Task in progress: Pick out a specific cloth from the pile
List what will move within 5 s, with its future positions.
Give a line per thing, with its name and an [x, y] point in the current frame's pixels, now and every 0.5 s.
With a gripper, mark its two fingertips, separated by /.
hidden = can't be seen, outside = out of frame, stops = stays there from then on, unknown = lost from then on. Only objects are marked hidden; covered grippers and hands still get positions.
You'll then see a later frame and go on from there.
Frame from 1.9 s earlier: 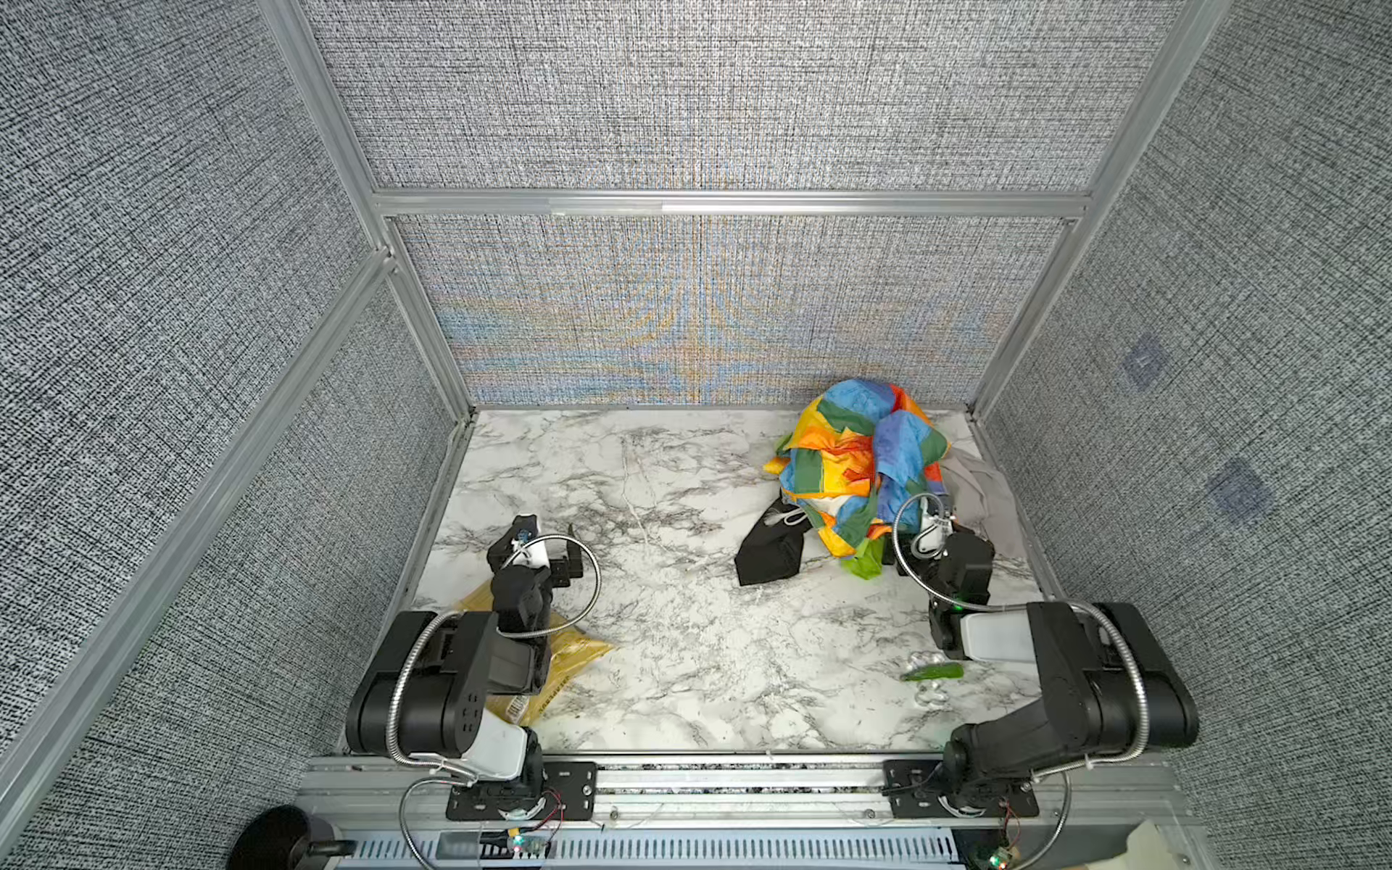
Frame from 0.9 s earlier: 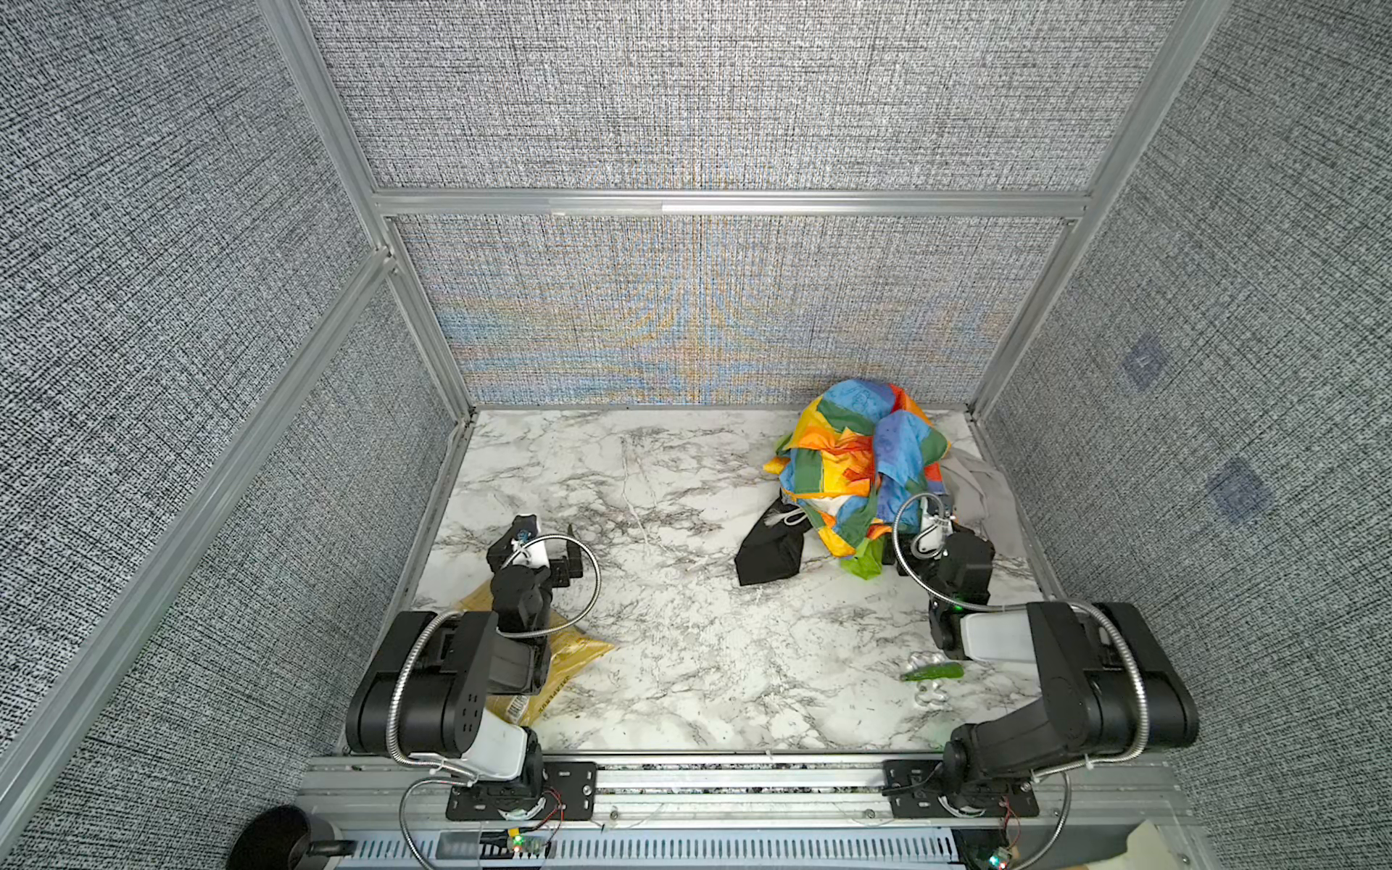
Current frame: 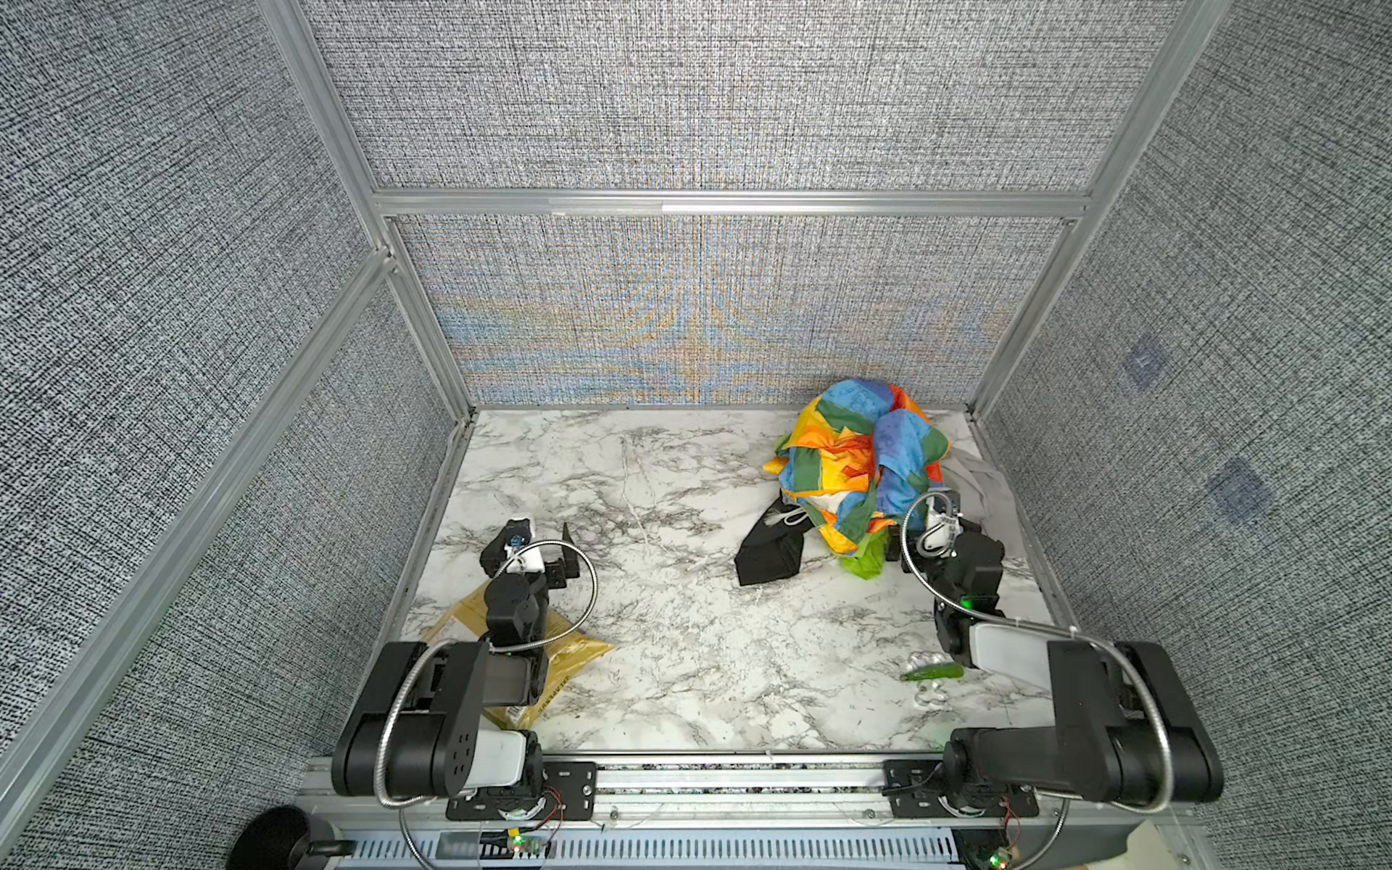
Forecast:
rainbow patchwork cloth: [861, 461] [863, 461] [865, 461] [866, 461] [866, 460] [879, 448] [886, 453] [889, 461] stops
grey cloth: [957, 498] [957, 498] [957, 498] [957, 498] [956, 496] [943, 472] [935, 459] [935, 459] hidden hidden hidden
left gripper: [498, 531]/[568, 524] [521, 473]/[594, 470] [601, 462]/[657, 477] [649, 475]/[693, 502] stops
right gripper: [892, 529]/[957, 524] [873, 533]/[934, 523] [845, 515]/[894, 502] [810, 502]/[850, 484] [807, 499]/[828, 484] [838, 440]/[850, 431] [852, 432]/[861, 424] [859, 452]/[876, 439] [819, 469]/[846, 450] [784, 493]/[810, 470] [782, 505]/[798, 487]

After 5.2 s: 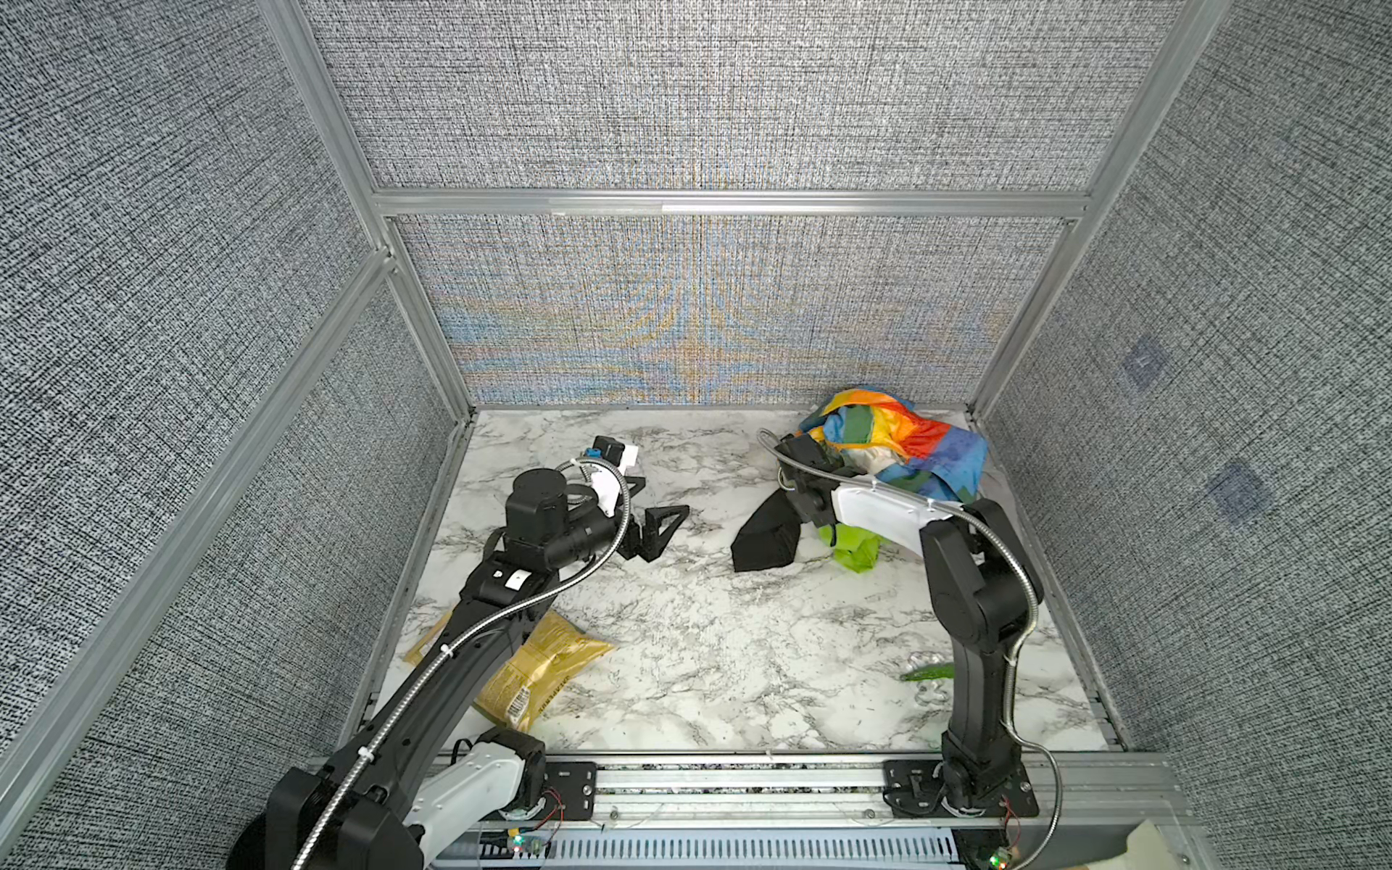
neon green cloth: [840, 502] [830, 516] [815, 515] [803, 505] [804, 498] [808, 489] [811, 485] [814, 481] [800, 497] [778, 529] [796, 529]
rainbow patchwork cloth: [896, 459] [894, 459] [888, 466] [882, 472] [879, 480] [879, 486] [879, 489] [879, 489] [876, 486] [875, 480] [888, 475]
black cloth: [768, 533] [760, 535] [746, 536] [738, 537] [732, 535] [729, 533] [729, 533] [729, 533] [729, 533] [732, 533] [746, 531]
right gripper: [790, 496]/[798, 487] [792, 487]/[801, 480] [799, 474]/[808, 468] [803, 458]/[812, 452] [809, 453]/[818, 446] [820, 447]/[828, 440] [829, 444]/[835, 437] [846, 428]/[852, 423] [821, 449]/[827, 443] [772, 496]/[779, 488] [784, 498]/[792, 489]

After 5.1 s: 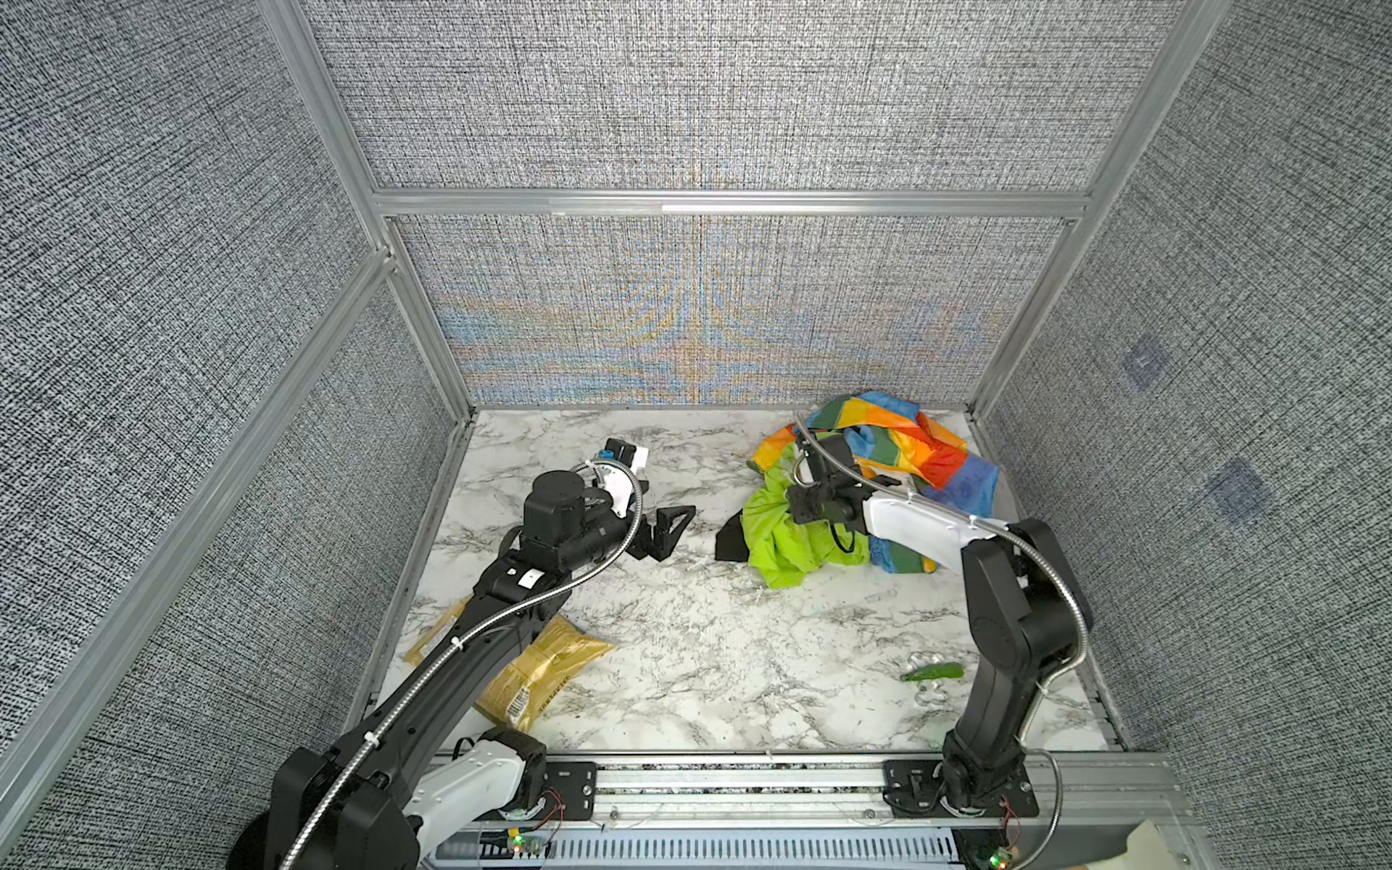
neon green cloth: [798, 529] [803, 501] [808, 463] [798, 433] [779, 407] [670, 431] [638, 463] [639, 462] [651, 448] [666, 456] [664, 480]
left gripper: [650, 483]/[698, 507] [647, 480]/[697, 505] [649, 477]/[696, 507] [619, 473]/[670, 501] [568, 468]/[626, 487] [544, 492]/[609, 500] [552, 488]/[615, 498] [554, 486]/[615, 497] [556, 485]/[616, 500] stops
right gripper: [785, 498]/[794, 489] [808, 452]/[817, 445] [833, 403]/[840, 397] [824, 363]/[830, 357] [794, 326]/[800, 322] [676, 352]/[683, 348] [636, 401]/[643, 396] [629, 400]/[636, 396] [647, 377]/[653, 373] [659, 379]/[665, 375] [652, 405]/[658, 400]

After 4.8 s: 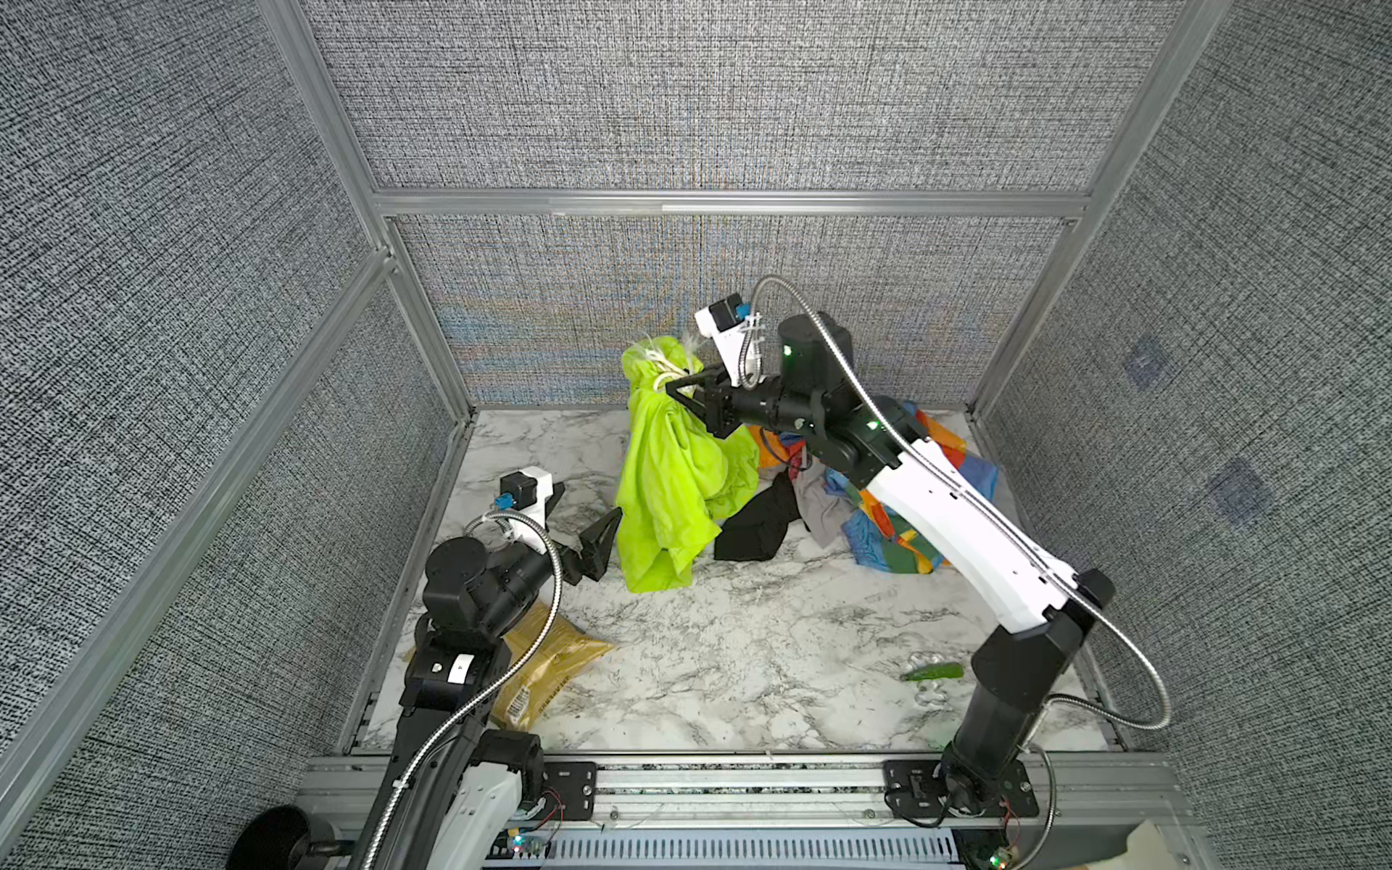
neon green cloth: [679, 468] [634, 504] [630, 516] [629, 518] [629, 518] [626, 518] [628, 517] [633, 515] stops
right gripper: [663, 387]/[670, 383] [629, 440]/[635, 434] [637, 470]/[643, 463] [645, 482]/[652, 470] [650, 487]/[661, 472] [635, 544]/[646, 528] [635, 539]/[647, 522] [646, 485]/[652, 470] [656, 492]/[660, 479] [649, 491]/[656, 479] [646, 472]/[657, 459]

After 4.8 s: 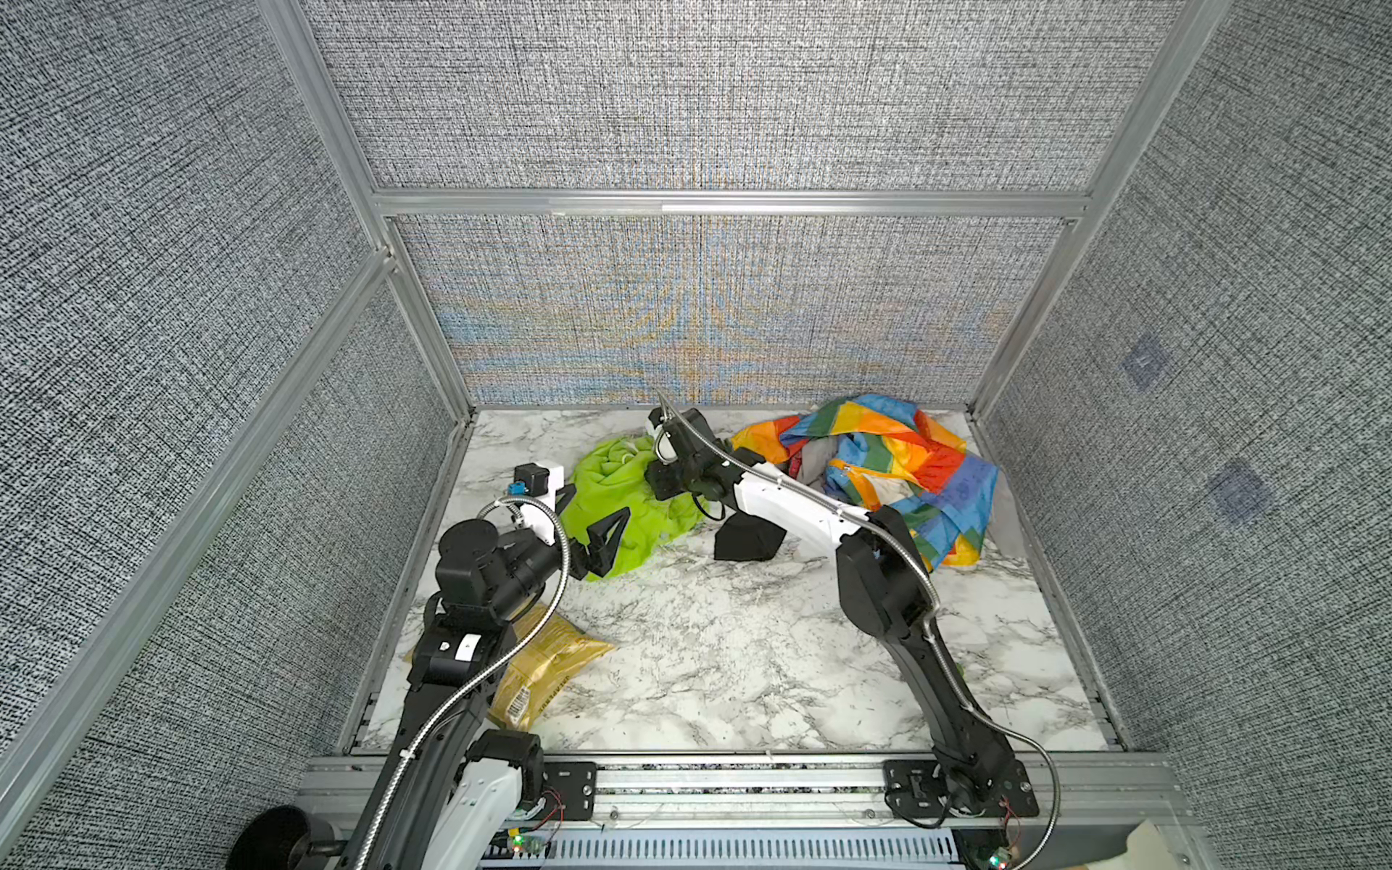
left gripper: [574, 485]/[631, 507] [574, 485]/[631, 507] [569, 477]/[627, 494] [567, 473]/[625, 487] [572, 476]/[629, 492] [572, 476]/[629, 494] [572, 476]/[629, 494] [551, 489]/[613, 499] [520, 520]/[588, 522] [513, 536]/[582, 536] [510, 536]/[579, 537]
right gripper: [644, 476]/[653, 465] [650, 465]/[663, 450] [693, 492]/[710, 477] [717, 520]/[735, 504] [710, 543]/[724, 525] [755, 540]/[767, 521] [764, 537]/[775, 519] [795, 534]/[822, 520] [844, 529]/[892, 522] [875, 532]/[934, 528] [887, 534]/[949, 529]

